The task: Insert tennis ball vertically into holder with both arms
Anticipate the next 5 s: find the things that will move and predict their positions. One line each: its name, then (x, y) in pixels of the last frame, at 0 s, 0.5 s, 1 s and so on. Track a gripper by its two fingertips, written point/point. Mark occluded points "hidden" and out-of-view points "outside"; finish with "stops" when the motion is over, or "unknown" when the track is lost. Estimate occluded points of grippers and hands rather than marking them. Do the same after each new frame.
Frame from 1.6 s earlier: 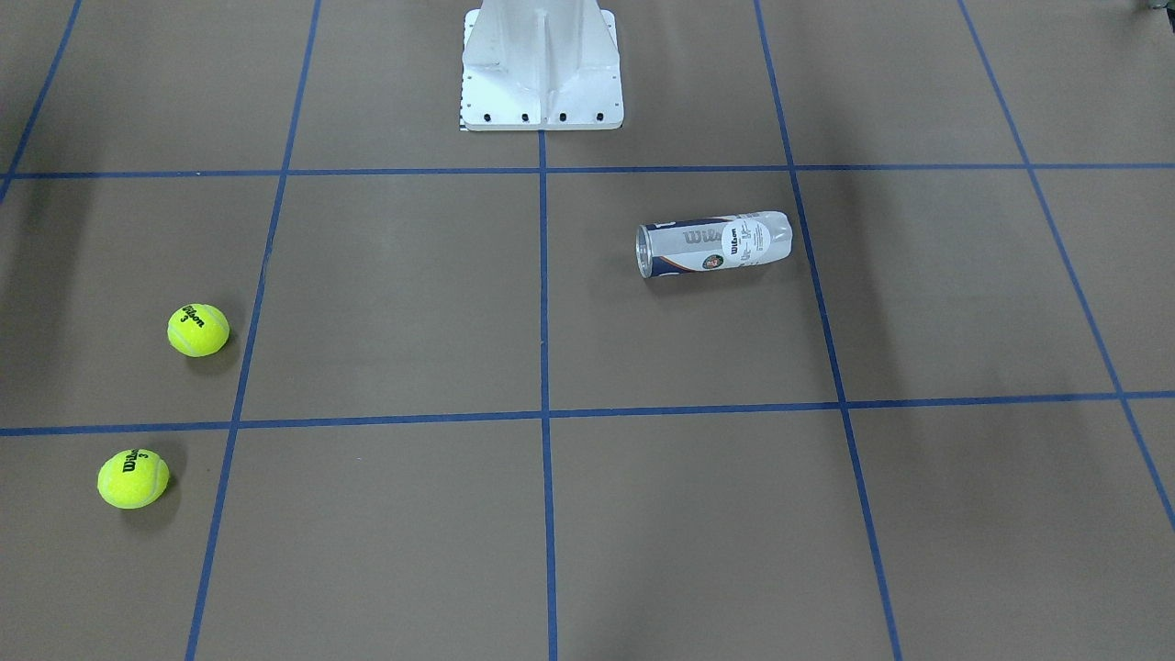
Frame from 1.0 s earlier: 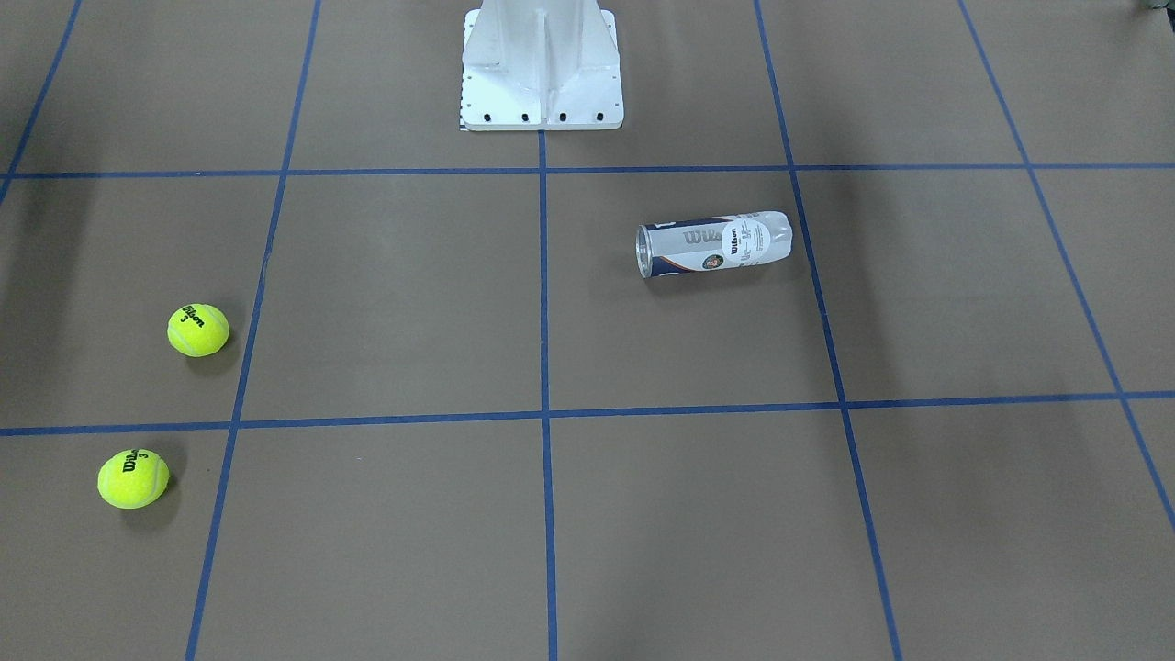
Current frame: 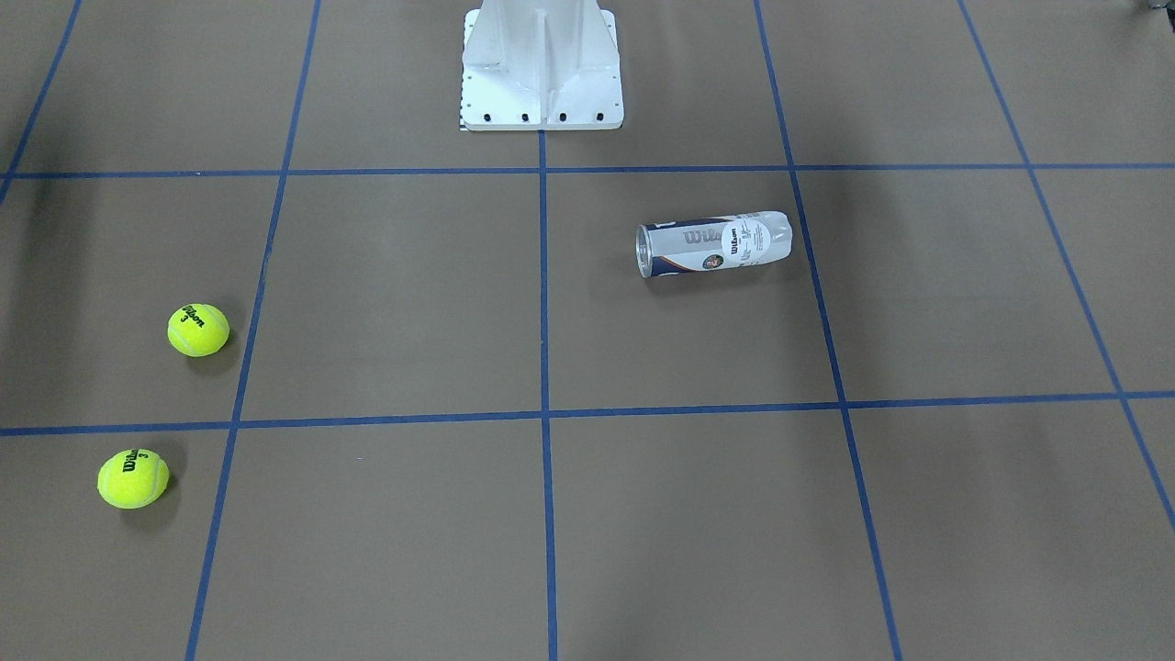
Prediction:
robot's left gripper: outside outside outside outside/(1118, 267) (1033, 326)/(967, 259) (847, 269)/(810, 201) (740, 237)/(718, 171) (704, 254)/(686, 194) (677, 256)/(664, 203) (669, 261)/(656, 209) (667, 266)/(655, 214)

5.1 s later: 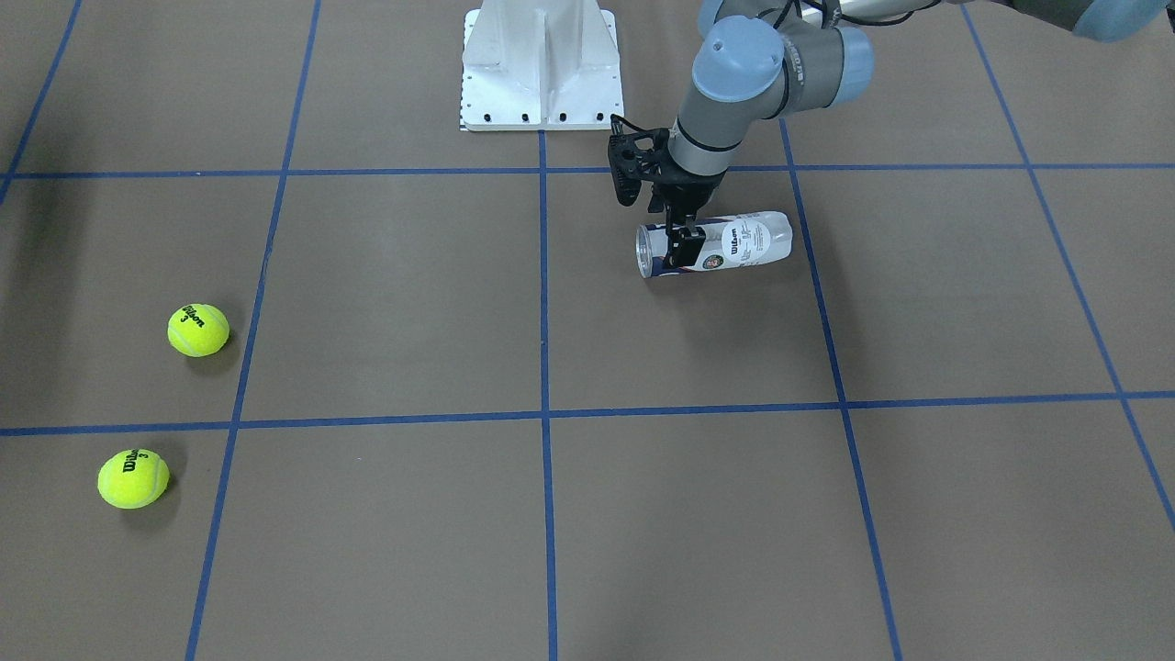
tennis ball can: (714, 244) (714, 244) (714, 245) (713, 245) (703, 239) (663, 216) (589, 175) (554, 201) (531, 248) (527, 284) (543, 310)
robot's left gripper: (668, 268)/(655, 216) (662, 280)/(650, 229) (657, 285)/(645, 235) (656, 284)/(646, 240) (655, 285)/(645, 244) (612, 243)/(601, 203) (541, 190)/(523, 146) (487, 199)/(458, 147) (488, 234)/(453, 178) (548, 306)/(512, 253) (564, 339)/(528, 287)

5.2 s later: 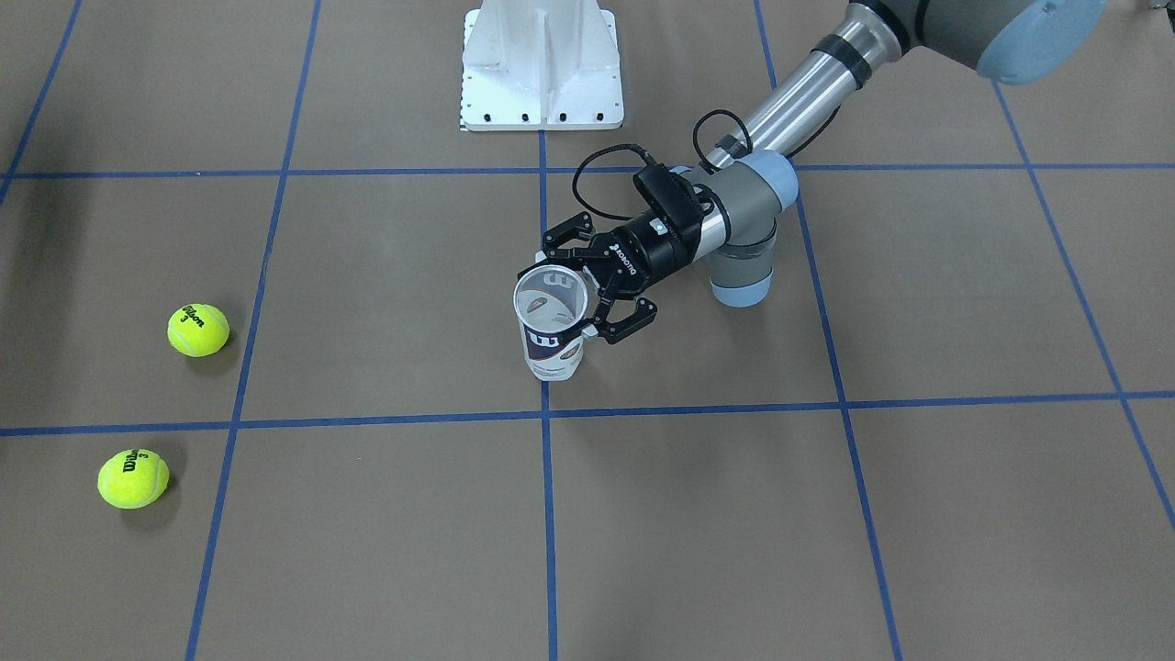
robot's left gripper: (556, 339)/(520, 285) (545, 333)/(509, 278) (545, 333)/(509, 278) (550, 336)/(510, 275) (550, 337)/(508, 274) (542, 334)/(502, 273) stops
robot's right gripper: outside outside outside outside outside outside outside (4, 307)/outside (155, 343)/(84, 344) (237, 341)/(169, 341) (235, 337)/(167, 338)

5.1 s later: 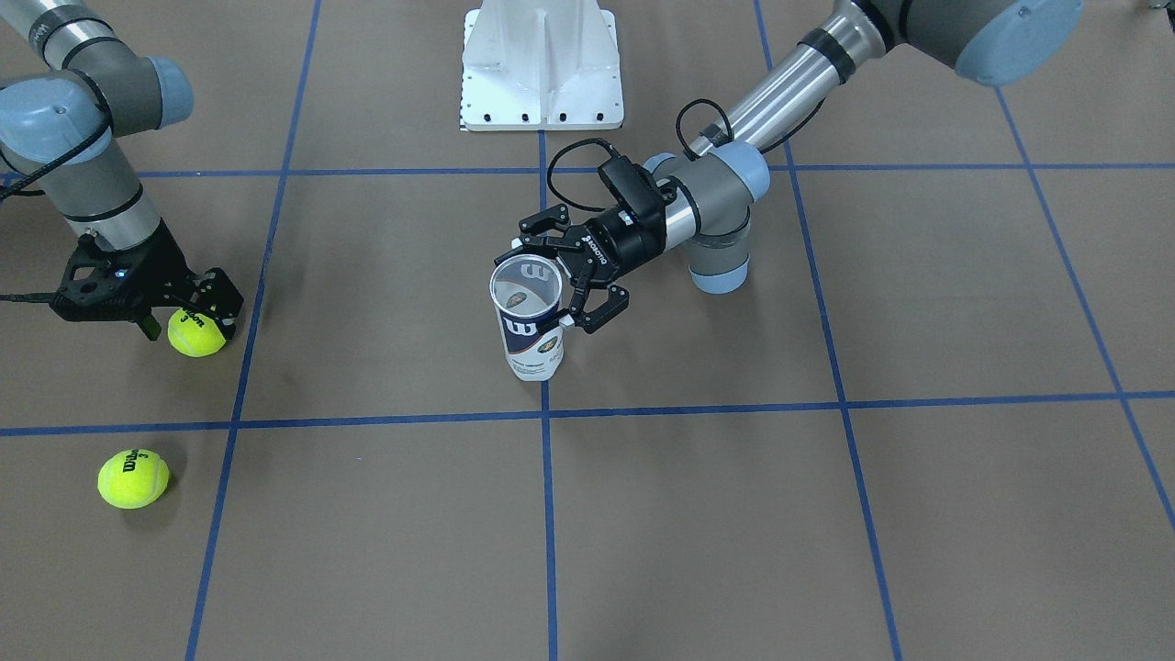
yellow tennis ball: (198, 330) (198, 330) (204, 329) (232, 318) (302, 289) (372, 260) (432, 241) (472, 244) (510, 246) hidden hidden
robot's right gripper: (233, 337)/(164, 338) (235, 338)/(166, 339) (243, 337)/(185, 339) (260, 332)/(210, 337) (331, 321)/(276, 325) (404, 284)/(346, 286) (486, 250)/(427, 248) (545, 251)/(487, 246) (545, 264)/(488, 257) (556, 263)/(476, 254) (547, 264)/(466, 258)

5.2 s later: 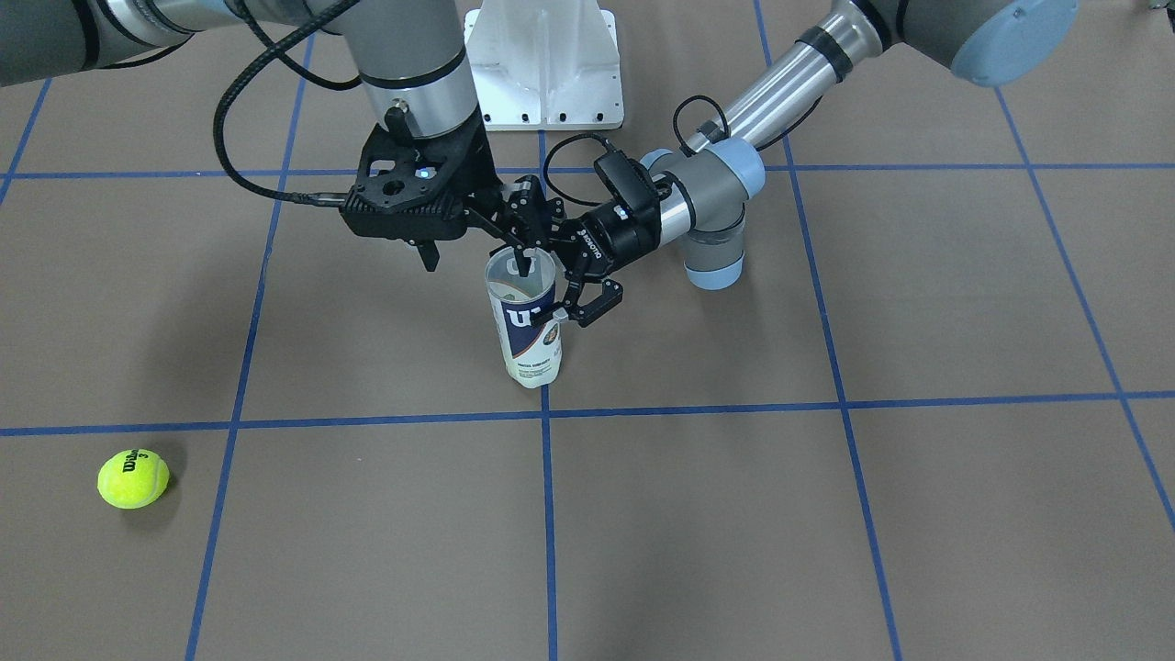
yellow tennis ball: (134, 479) (134, 479) (134, 479) (134, 479) (134, 479) (134, 479) (134, 479) (155, 465) (197, 435) (267, 389) (433, 289)
robot's left gripper: (528, 322)/(492, 263) (537, 333)/(498, 274) stops
robot's right gripper: (524, 274)/(440, 269) (445, 308)/(356, 308) (352, 343)/(257, 346) (243, 432)/(148, 442) (162, 480)/(72, 495) (159, 462)/(78, 477) (183, 459)/(106, 473) (177, 469)/(120, 480) (205, 464)/(149, 475) (302, 380)/(245, 384) (470, 289)/(411, 287)

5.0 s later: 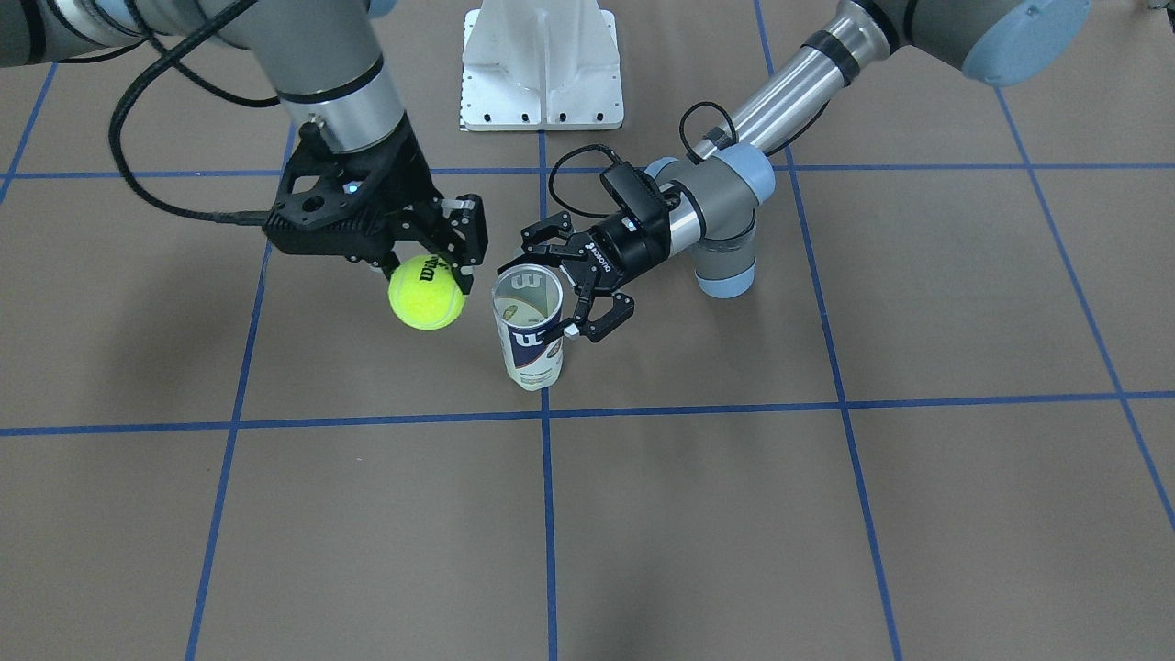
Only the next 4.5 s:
yellow tennis ball: (428, 292) (493, 256) (515, 273) (529, 297) (530, 314) stops
robot's left gripper: (539, 339)/(499, 280) (539, 339)/(499, 280) (537, 340)/(498, 281) (537, 339)/(498, 281) (537, 339)/(497, 281) (534, 333)/(494, 274) (524, 317)/(484, 255) (536, 324)/(492, 259) (592, 373)/(541, 307) (707, 444)/(643, 375)
robot's right gripper: (462, 294)/(403, 292) (533, 255)/(474, 253) (562, 249)/(503, 247) (575, 248)/(492, 246) (577, 244)/(492, 242) (538, 264)/(451, 264) (387, 321)/(290, 326) (174, 374)/(66, 386) outside outside

